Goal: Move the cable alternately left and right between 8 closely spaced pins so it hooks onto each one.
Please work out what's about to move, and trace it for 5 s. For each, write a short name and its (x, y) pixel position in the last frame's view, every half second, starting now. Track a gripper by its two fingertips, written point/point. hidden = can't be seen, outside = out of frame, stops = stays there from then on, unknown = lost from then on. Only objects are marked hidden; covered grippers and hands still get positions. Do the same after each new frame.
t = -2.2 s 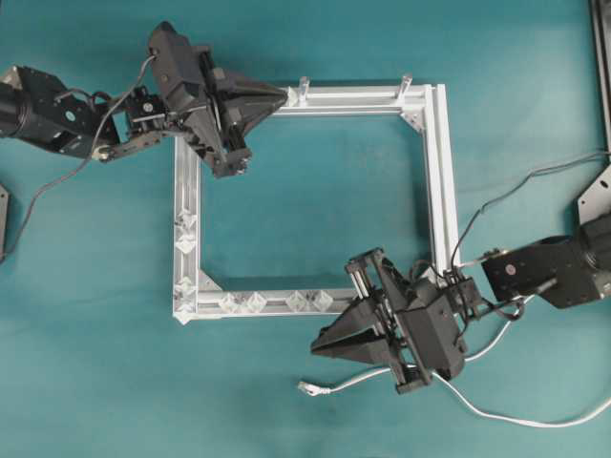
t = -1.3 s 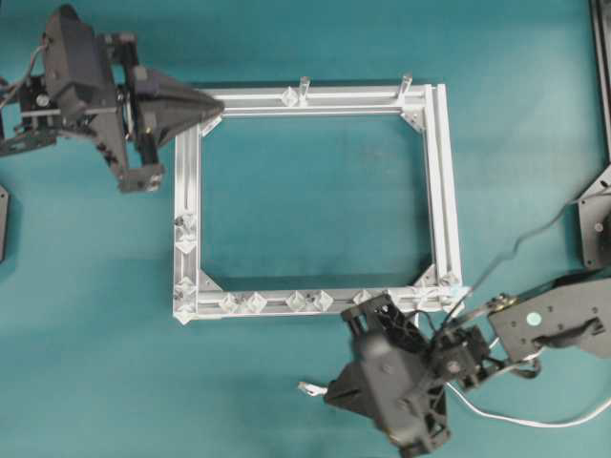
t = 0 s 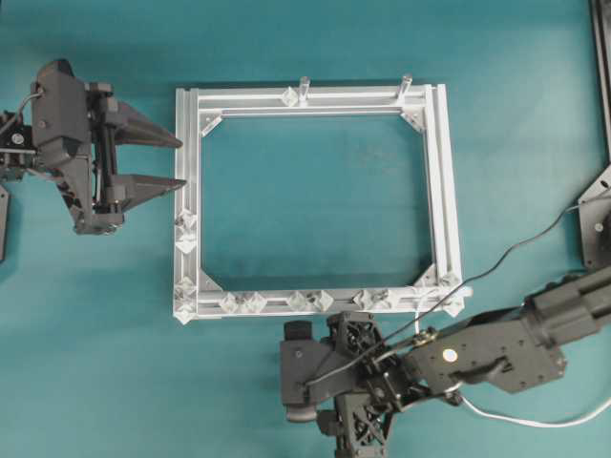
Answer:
white cable: (482, 367) (482, 367) (482, 367) (494, 364) (514, 359) (519, 357) (519, 357) (516, 361) (516, 361) (502, 357) (498, 345)
left gripper: (182, 144)/(186, 182) (184, 158)/(187, 197) (185, 162)/(187, 201) stops
right gripper: (349, 365)/(353, 400) (347, 366)/(348, 400) (347, 372)/(348, 389) (371, 373)/(369, 380) (418, 362)/(413, 367) (443, 343)/(437, 346) (446, 322)/(440, 324) (439, 304)/(433, 306) (439, 303)/(433, 305) (444, 255)/(438, 257) (420, 223)/(414, 225)

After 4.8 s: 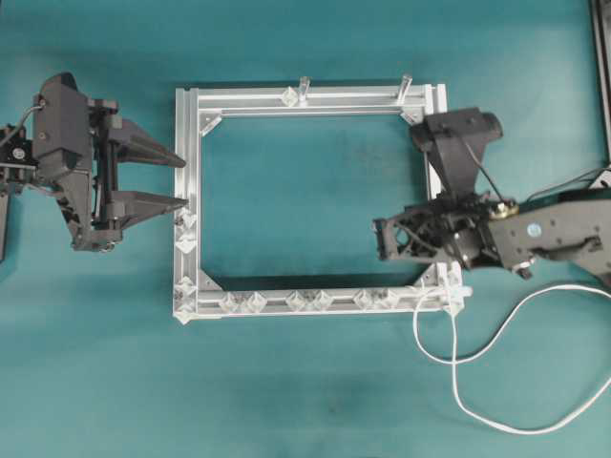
white cable: (500, 351) (495, 338) (487, 334) (485, 338) (489, 347) (491, 349) (492, 350) (492, 350) (491, 345) (485, 340) (478, 335)
left gripper: (186, 164)/(188, 202) (186, 164)/(188, 202) (184, 169)/(186, 206) (182, 171)/(183, 209) (181, 171)/(183, 209) (181, 172)/(183, 210) (181, 176)/(182, 213) (179, 175)/(180, 213) (156, 171)/(156, 210) (130, 172)/(129, 211) (106, 175)/(105, 213)
right gripper: (437, 230)/(432, 232) (397, 213)/(392, 215) (362, 218)/(356, 220) (357, 237)/(352, 239) (360, 266)/(354, 268) (366, 292)/(360, 294) (368, 302)/(362, 304) (368, 312)/(363, 314) (373, 351)/(367, 353) (352, 365)/(346, 367) (322, 368)/(316, 369)

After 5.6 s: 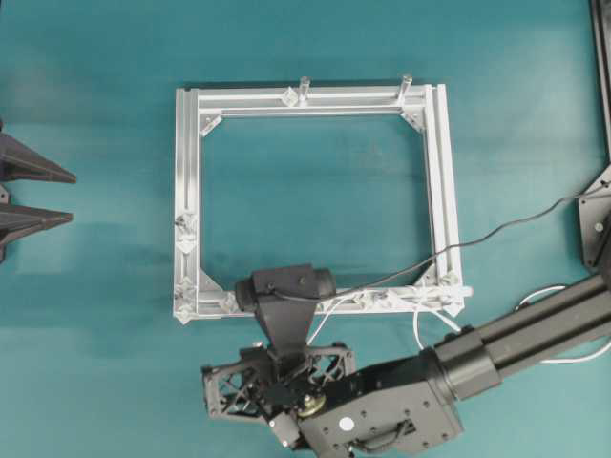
white cable: (470, 329) (470, 330) (470, 330) (470, 331) (465, 325) (460, 320) (453, 318) (447, 317) (448, 320) (450, 324) (450, 326)
right gripper: (284, 371)/(279, 373) (283, 352)/(277, 353) (282, 332)/(276, 334) (281, 312)/(275, 314) (275, 277)/(269, 279) (265, 243)/(260, 245) (250, 228)/(244, 229) (236, 226)/(230, 228) (230, 249)/(224, 251) (228, 280)/(223, 282) (227, 300)/(221, 302)

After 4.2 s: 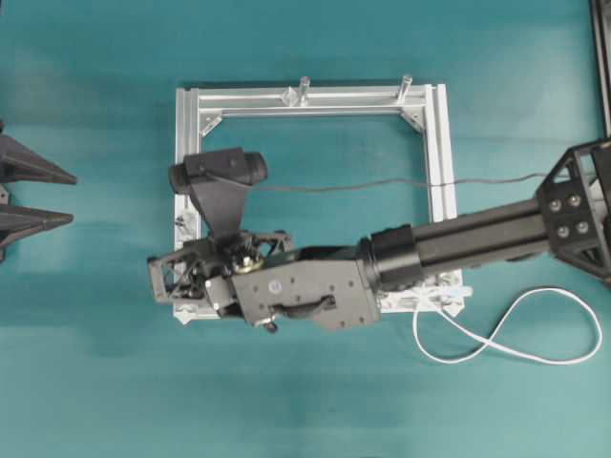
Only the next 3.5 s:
white cable: (451, 323) (450, 325) (450, 326) (443, 326) (436, 325) (430, 324) (420, 323) (411, 323)
right gripper: (230, 266)/(224, 268) (227, 292)/(221, 294) (227, 304)/(221, 306) (226, 323)/(220, 325) (225, 341)/(219, 343) (223, 360)/(218, 362) (198, 344)/(192, 346) (171, 327)/(166, 329)

